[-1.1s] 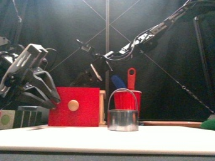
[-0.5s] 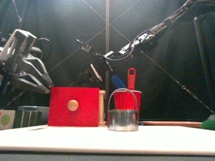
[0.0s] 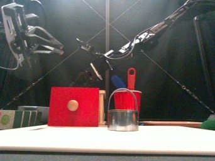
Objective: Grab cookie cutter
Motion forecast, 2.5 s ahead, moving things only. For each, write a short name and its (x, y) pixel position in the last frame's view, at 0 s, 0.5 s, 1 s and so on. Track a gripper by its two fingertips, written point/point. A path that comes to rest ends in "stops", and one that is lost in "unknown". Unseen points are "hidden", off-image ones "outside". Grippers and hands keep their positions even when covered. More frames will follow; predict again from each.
robot's left gripper: (63, 57)/(61, 42) (62, 33)/(58, 20) (62, 35)/(57, 23) (63, 37)/(59, 26) (64, 39)/(61, 29) (64, 40)/(61, 30)
robot's right gripper: (70, 88)/(70, 88) (68, 61)/(68, 61) (97, 32)/(97, 32) (137, 31)/(137, 32) (146, 37)/(145, 38) (142, 54)/(141, 56)

